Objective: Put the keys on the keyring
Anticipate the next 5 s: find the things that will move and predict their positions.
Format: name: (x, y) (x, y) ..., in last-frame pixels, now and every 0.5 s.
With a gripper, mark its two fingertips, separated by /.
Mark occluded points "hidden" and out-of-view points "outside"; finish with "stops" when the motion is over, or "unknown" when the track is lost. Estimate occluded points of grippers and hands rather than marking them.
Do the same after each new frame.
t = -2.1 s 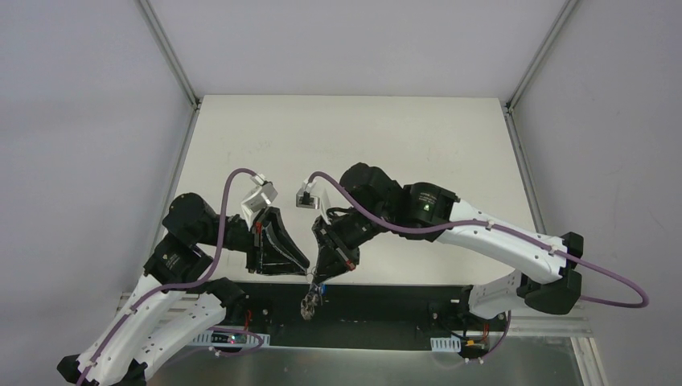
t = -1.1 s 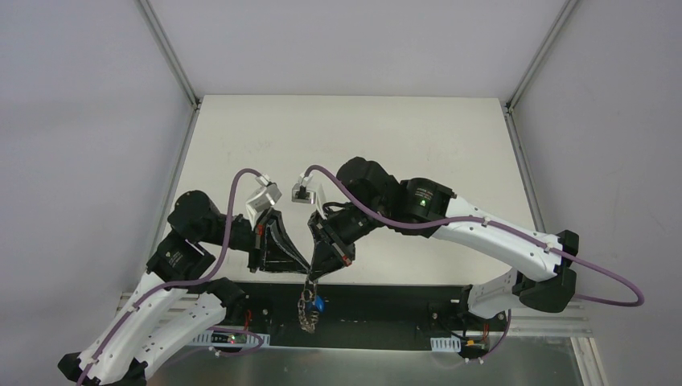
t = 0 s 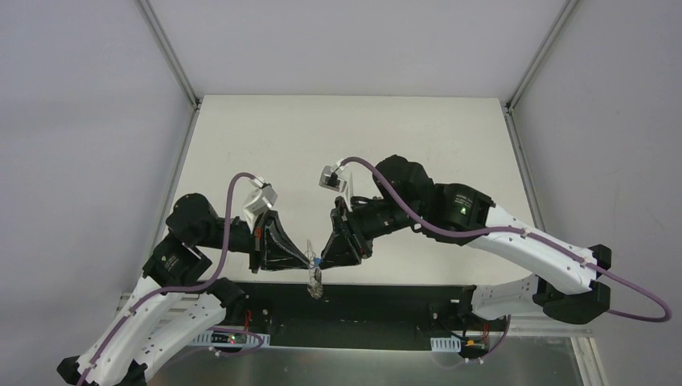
metal keyring holder with rings: (313, 270) (305, 266) (298, 270) (296, 261) (297, 253) (297, 254) (294, 257) stops
blue-headed key: (318, 262) (310, 262) (303, 273) (300, 263) hidden (302, 257) (297, 258) (296, 259) (298, 263) (303, 260) (296, 262)
robot's left gripper: (310, 264)/(310, 264) (300, 257)/(300, 258) (290, 247)/(290, 248) (288, 240)/(288, 241) (288, 238)/(288, 238) (288, 235)/(288, 236) (287, 235)/(287, 236) (287, 236)/(287, 236) (287, 237)/(287, 238) (287, 239)/(287, 239) (284, 244)/(284, 245)
robot's right gripper: (319, 264)/(321, 258) (320, 277)/(322, 266) (309, 262)/(313, 248) (298, 245)/(304, 232) (293, 244)/(298, 235) (299, 236)/(300, 235) (301, 235)/(301, 235) (300, 238)/(300, 237) (292, 244)/(292, 244) (308, 247)/(310, 242) (317, 268)/(318, 262)

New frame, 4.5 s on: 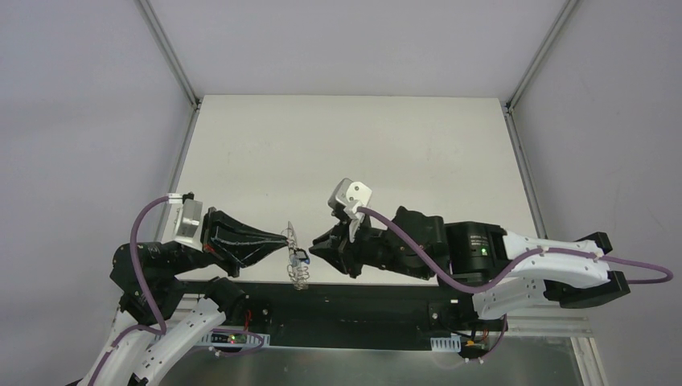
metal keyring holder with rings: (295, 257) (291, 261) (291, 269) (292, 270) (292, 268) (290, 269) (296, 273) (313, 280) (316, 288) (311, 295) (305, 291)
blue-headed key: (304, 259) (295, 262) (299, 272) (300, 273) (300, 271) (300, 271) (306, 275) (320, 281) (321, 288) (318, 300) hidden
key with black-and-white tag: (302, 256) (295, 260) (298, 266) (297, 268) (296, 267) (295, 267) (303, 270) (322, 277) (324, 283) (320, 288) (317, 291)
robot's left gripper: (287, 239)/(287, 239) (284, 244)/(284, 245) (284, 249)/(283, 249) (284, 250)/(284, 250) (284, 250)/(284, 251) (284, 249)/(284, 250) (290, 252)/(290, 253) (298, 256)/(297, 260) (305, 257)/(303, 263) (305, 264)/(302, 270) (304, 267)/(302, 272)
robot's right gripper: (309, 247)/(312, 243) (317, 268)/(318, 261) (305, 255)/(305, 248) (294, 259)/(295, 253) (290, 258)/(290, 252) (288, 256)/(288, 256) (295, 257)/(295, 257) (323, 261)/(324, 261) (318, 271)/(318, 271) (312, 275)/(312, 275) (308, 279)/(308, 279)

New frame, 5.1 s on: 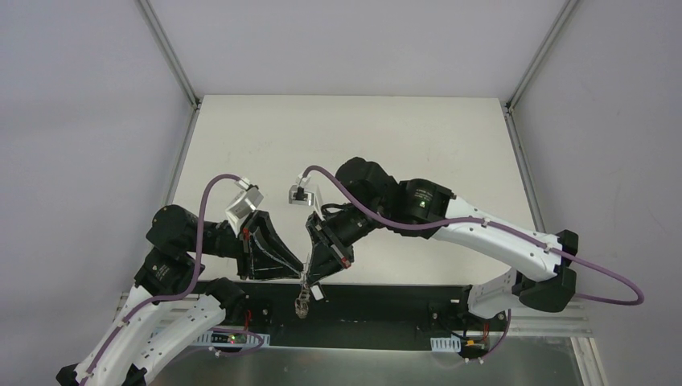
metal keyring holder with rings: (304, 288) (305, 297) (303, 303) (302, 299) (302, 294) (301, 297) (301, 295) (300, 293) (302, 295) (301, 291) (297, 282)
blue-headed key: hidden (320, 295) (311, 306) (308, 301) (307, 298) (307, 298) (306, 297) (305, 294) hidden hidden (306, 279)
key with black-and-white tag: (317, 291) (316, 293) (315, 298) (315, 301) (313, 297) (313, 294) (311, 291) (312, 289) (313, 290) (311, 286) (303, 276)
robot's right gripper: (308, 280)/(308, 280) (307, 282)/(307, 281) (306, 289)/(306, 289) (306, 289)/(306, 289) (304, 286)/(304, 286) (303, 282)/(303, 282) (303, 280)/(303, 280) (303, 279)/(303, 279) (304, 280)/(304, 280) (304, 279)/(304, 279) (312, 273)/(317, 260)

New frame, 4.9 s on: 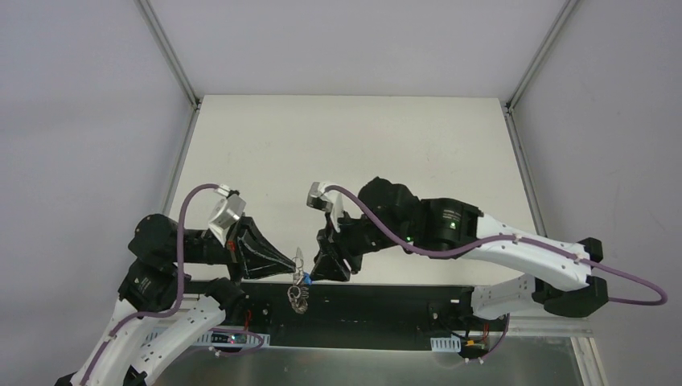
metal keyring holder with rings: (298, 283) (288, 277) (287, 257) (280, 255) (275, 257) (276, 250) (278, 256) (279, 265) stops
blue-headed key: (307, 279) (297, 280) (300, 254) (288, 259) hidden hidden (292, 255) (291, 268) stops
key with black-and-white tag: (304, 277) (297, 268) (296, 263) (288, 249) (285, 249) (286, 248) (282, 255) stops
robot's left gripper: (296, 267)/(296, 268) (280, 258)/(280, 259) (279, 240)/(279, 241) (271, 232)/(271, 233) (267, 233)/(267, 234) stops
robot's right gripper: (310, 275)/(314, 263) (301, 269)/(305, 253) (287, 279)/(291, 259) (282, 258)/(289, 239) (277, 252)/(283, 235) (282, 255)/(288, 239) (304, 214)/(305, 211) (290, 231)/(290, 229) (273, 235)/(273, 233) (269, 239)/(270, 236) (272, 241)/(273, 236)

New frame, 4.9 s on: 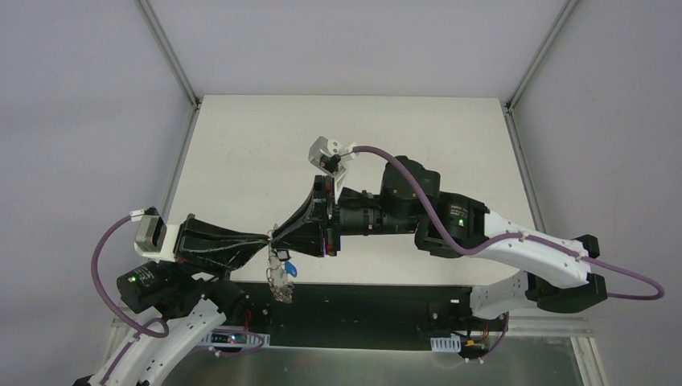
metal keyring holder with rings: (278, 265) (277, 257) (276, 256) (277, 263) (276, 255) (276, 256) (277, 257) (277, 256) (277, 260) (284, 273) (298, 286)
blue-headed key: (290, 269) (290, 259) (288, 258) (289, 265) (288, 259) (289, 260) (290, 261) (289, 260) (291, 263) (296, 274) (306, 287)
key with black-and-white tag: (282, 255) (282, 254) (283, 253) (285, 255) (280, 256) (280, 256) (282, 257) (281, 258) (281, 260) (290, 269) (306, 281)
robot's left gripper: (266, 236)/(266, 236) (266, 235)/(266, 236) (267, 234)/(267, 235) (267, 234)/(267, 235) (268, 233)/(268, 234) (268, 233)/(268, 234) (268, 233)/(268, 234) (268, 233)/(268, 234) (269, 236)/(269, 237) (270, 242)/(269, 247) (277, 253)/(275, 263)
robot's right gripper: (271, 241)/(272, 235) (273, 243)/(275, 236) (273, 242)/(275, 234) (270, 244)/(272, 236) (270, 247)/(271, 242) (270, 249)/(271, 243) (271, 249)/(272, 243) (271, 249)/(272, 244) (272, 250)/(272, 249) (281, 259)/(281, 258) (298, 273)/(298, 272)

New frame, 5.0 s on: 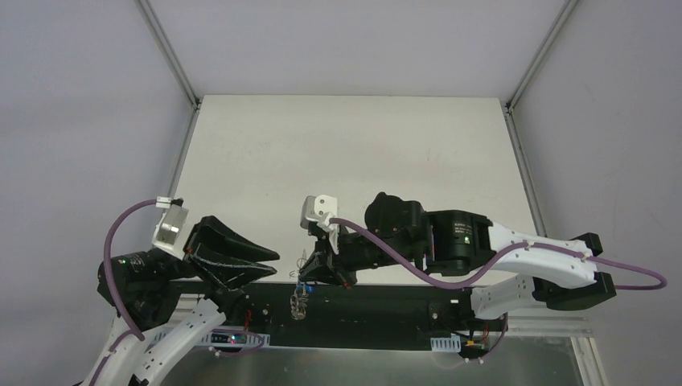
metal keyring holder with rings: (299, 287) (307, 296) (304, 294) (302, 292) (301, 295) (296, 294) (288, 288) stops
blue-headed key: (307, 288) (312, 295) (306, 294) (303, 292) (302, 292) (298, 292) (295, 288) (290, 284) stops
key with black-and-white tag: (307, 282) (316, 289) (314, 289) (312, 288) (312, 288) (307, 288) (291, 282) (286, 278) stops
robot's left gripper: (278, 255)/(275, 266) (293, 265)/(289, 275) (298, 268)/(296, 276) (299, 270)/(296, 277) (298, 274)/(297, 277) (293, 276)/(293, 277) (281, 272)/(280, 273) (278, 268)/(278, 269) (276, 271)/(276, 272) stops
robot's right gripper: (299, 274)/(299, 274) (307, 284)/(307, 283) (302, 281)/(302, 281) (299, 281)/(299, 280) (299, 281)/(299, 281) (296, 280)/(296, 280) (290, 289)/(291, 283) (289, 291)/(290, 282) (300, 285)/(301, 272) (288, 279)/(289, 266) (282, 277)/(283, 268)

